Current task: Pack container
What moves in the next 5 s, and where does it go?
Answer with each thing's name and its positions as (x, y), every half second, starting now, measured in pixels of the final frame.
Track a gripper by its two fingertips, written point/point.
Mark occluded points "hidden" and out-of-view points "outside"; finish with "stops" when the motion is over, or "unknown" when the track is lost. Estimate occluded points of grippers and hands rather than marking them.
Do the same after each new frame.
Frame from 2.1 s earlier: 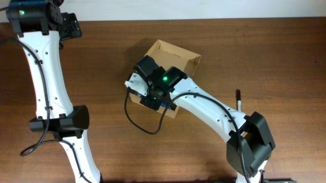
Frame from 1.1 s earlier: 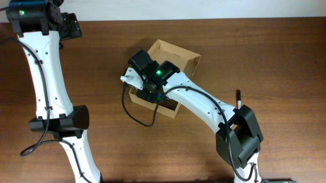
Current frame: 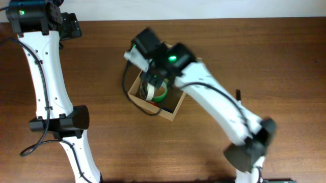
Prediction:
cardboard box with hinged lid: (165, 81) (165, 81) (165, 81) (165, 81) (165, 81) (165, 81) (165, 81) (165, 81) (165, 81) (166, 86) (164, 90)
white marker with black cap: (238, 105) (238, 105) (238, 105) (237, 105) (233, 104) (244, 49) hidden (165, 93) (158, 105) (151, 106) (149, 111)
blue pen: (160, 107) (160, 107) (160, 107) (160, 107) (160, 107) (160, 107) (160, 107) (160, 107) hidden (153, 113) (151, 115)
green tape roll: (157, 90) (157, 90) (157, 90) (157, 90) (157, 90) (157, 90) (157, 90) (157, 90) hidden (156, 96) (154, 98)
robot's right gripper: (150, 73)/(157, 61) (264, 56)/(286, 52) (236, 101)/(252, 103) (230, 106)/(242, 106) (233, 103)/(234, 103) (242, 50)/(242, 50) (199, 39)/(199, 39) (159, 91)/(159, 91) (152, 102)/(152, 102) (144, 104)/(144, 104) (146, 110)/(151, 100)

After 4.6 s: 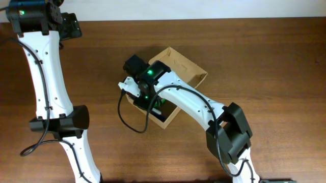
cardboard box with hinged lid: (167, 87) (163, 91) (163, 91) (163, 91) (163, 91) (163, 91) (160, 88) (155, 84) stops
white marker with black cap: (150, 107) (148, 112) (148, 114) (148, 114) (148, 114) (148, 114) (148, 114) hidden hidden hidden hidden
robot's left gripper: (39, 39)/(71, 32) (39, 39)/(71, 32) (39, 39)/(71, 32) (73, 38)/(100, 28) (123, 77)/(148, 78) (125, 78)/(149, 83) (105, 60)/(128, 61) (101, 60)/(126, 60) (106, 54)/(106, 54) (115, 74)/(115, 74) (133, 73)/(133, 73)
robot's right gripper: (143, 106)/(144, 103) (147, 105)/(153, 95) (209, 63)/(228, 50) (235, 84)/(254, 82) (197, 97)/(207, 96) (199, 97)/(206, 97) (197, 95)/(197, 95) (187, 67)/(187, 67) (203, 80)/(203, 80) (195, 83)/(195, 83) (179, 78)/(179, 78)

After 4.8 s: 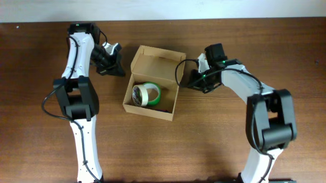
cardboard box with hinged lid: (155, 83) (155, 83) (156, 84) (156, 86) (157, 93) (157, 99) (156, 103) stops
cream masking tape roll: (140, 96) (142, 98) (144, 99) (145, 101) (145, 101) (145, 101) hidden hidden hidden hidden hidden
robot's left gripper: (127, 74)/(127, 74) (140, 67)/(140, 67) (142, 58)/(142, 58) (142, 51)/(142, 51) (145, 55)/(145, 55) (153, 64)/(153, 64) (137, 96)/(137, 96) (129, 106)/(129, 106) (130, 109)/(130, 109) (93, 66)/(100, 65) (67, 62)/(97, 58)
robot's right gripper: (186, 85)/(186, 85) (175, 73)/(175, 73) (177, 67)/(177, 67) (176, 58)/(176, 58) (180, 67)/(180, 67) (177, 74)/(177, 74) (173, 95)/(173, 95) (174, 106)/(175, 106) (173, 105)/(173, 105) (225, 45)/(230, 44) (234, 55)/(263, 55)

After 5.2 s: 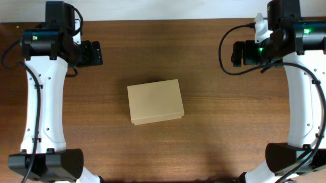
robot's left gripper: (67, 62)/(97, 58) (67, 62)/(97, 58) (67, 62)/(97, 58) (67, 62)/(97, 58) (67, 62)/(97, 58) (67, 62)/(97, 58) (67, 63)/(97, 58) (55, 129)/(90, 123) (30, 122)/(70, 111) (48, 115)/(82, 106) (79, 126)/(106, 121)
robot's right gripper: (232, 59)/(260, 60) (231, 59)/(259, 60) (233, 43)/(263, 42) (228, 104)/(255, 101) (223, 117)/(248, 113) stops

